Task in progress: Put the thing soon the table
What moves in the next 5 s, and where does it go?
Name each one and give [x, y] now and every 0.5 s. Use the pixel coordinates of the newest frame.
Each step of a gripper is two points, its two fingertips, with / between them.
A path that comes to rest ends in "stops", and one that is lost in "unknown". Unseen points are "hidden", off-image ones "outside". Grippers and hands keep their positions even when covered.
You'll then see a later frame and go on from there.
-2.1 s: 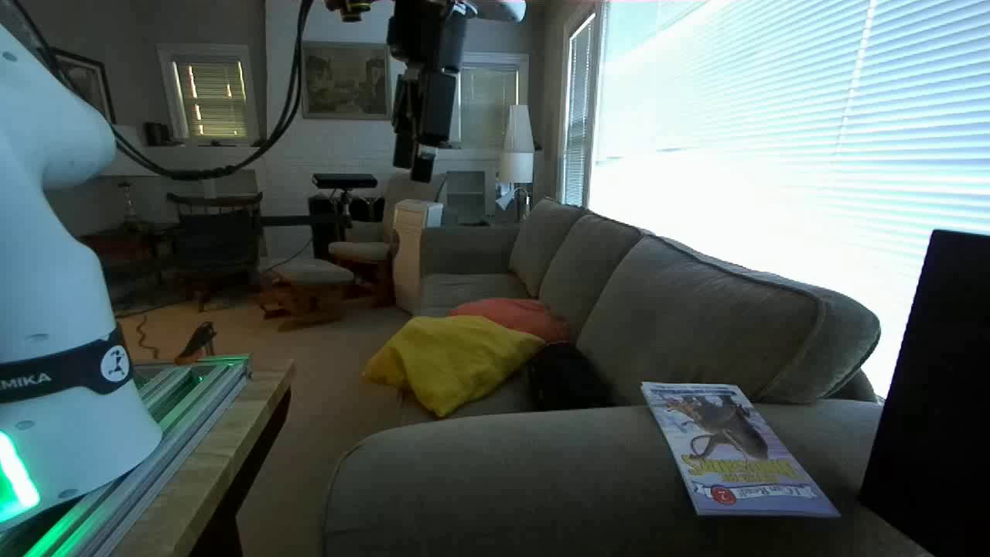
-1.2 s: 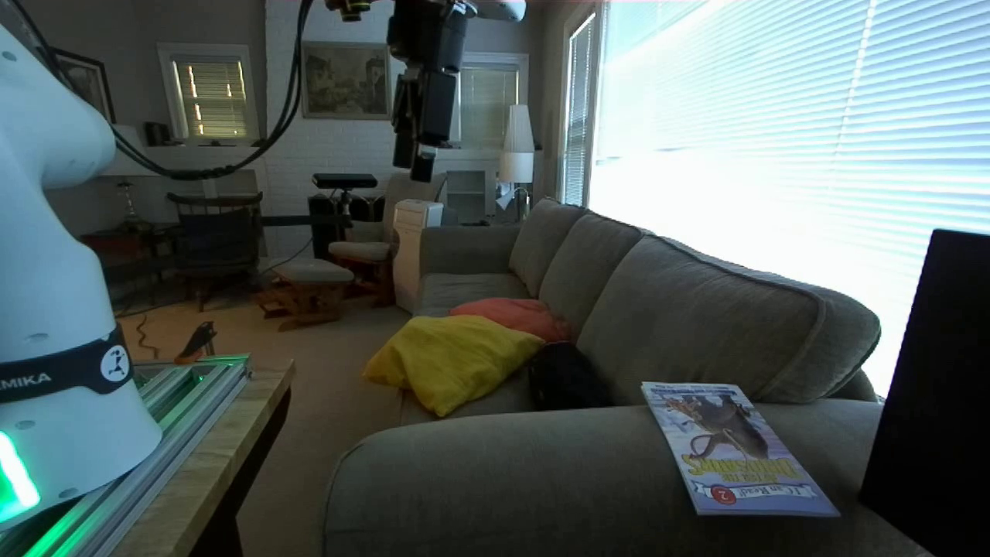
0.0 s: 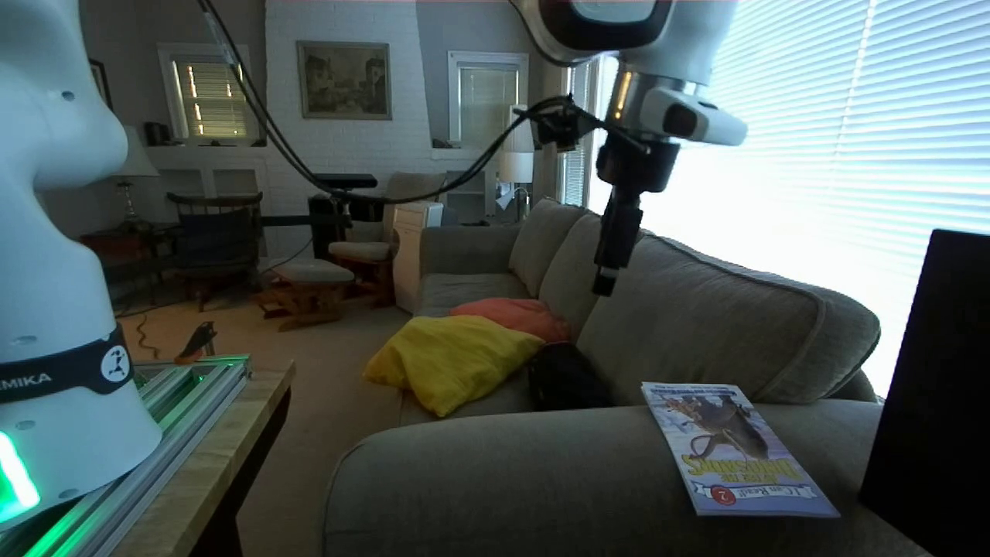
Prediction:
purple children's book: [730, 447] [730, 447] [730, 447] [730, 447] [730, 447] [730, 447] [730, 447] [733, 455] [756, 470] [784, 488] [801, 498]
gripper: [601, 294]/[602, 268] [668, 364]/[670, 326] [715, 393]/[720, 350] [759, 440]/[765, 386] [748, 503]/[765, 439] outside/[746, 479] [729, 530]/[730, 453] [728, 509]/[730, 458] [740, 481]/[740, 470] [791, 488]/[791, 485] [811, 514]/[811, 511]

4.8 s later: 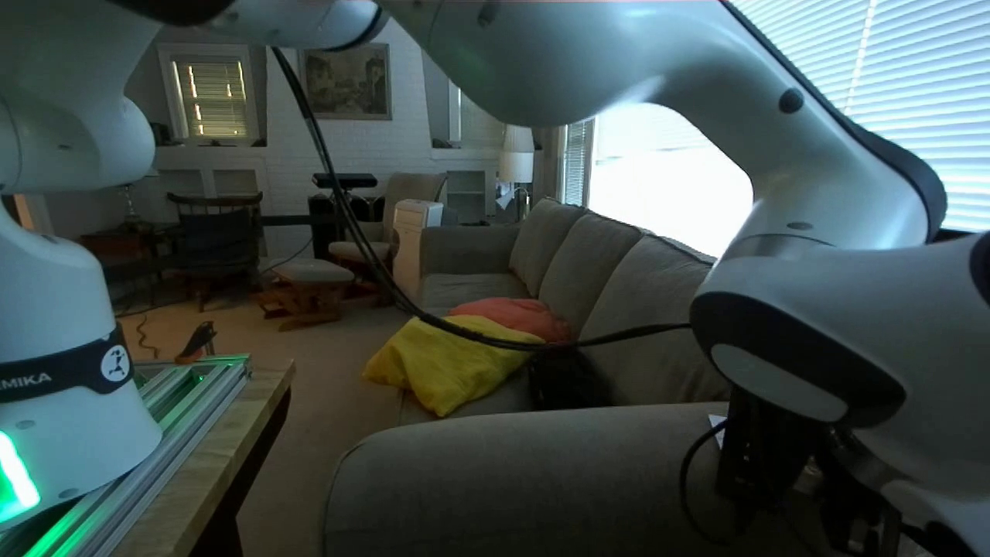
purple children's book: [801, 498] hidden hidden hidden [848, 507] [882, 537] hidden hidden hidden hidden hidden
gripper: [821, 506]/[821, 502] [787, 542]/[789, 539] outside outside [774, 464]/[779, 462] [828, 472]/[832, 469] outside outside outside outside outside/[613, 519]

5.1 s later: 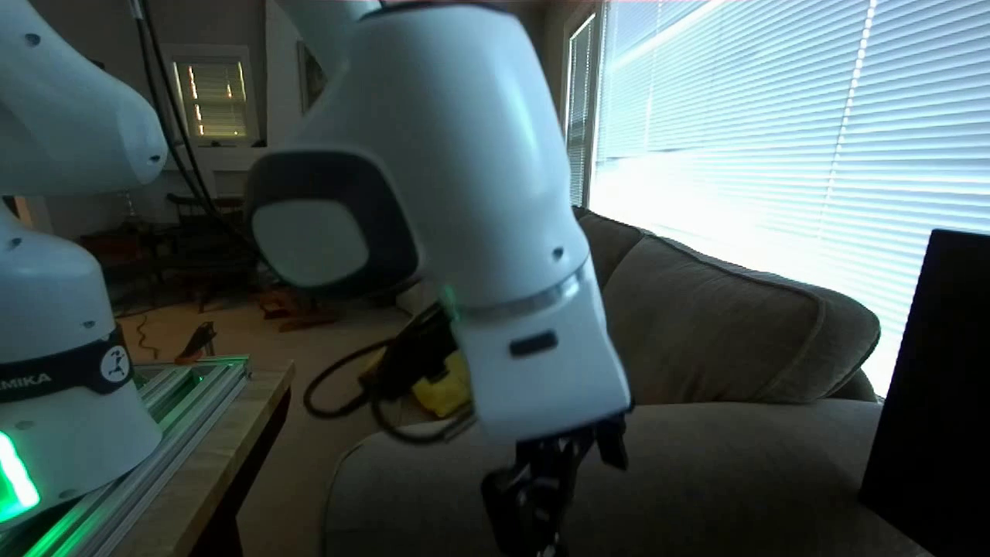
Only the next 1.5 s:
gripper: outside/[613, 473] [593, 373]/[607, 327] [638, 304]/[609, 282] [638, 305]/[609, 283]

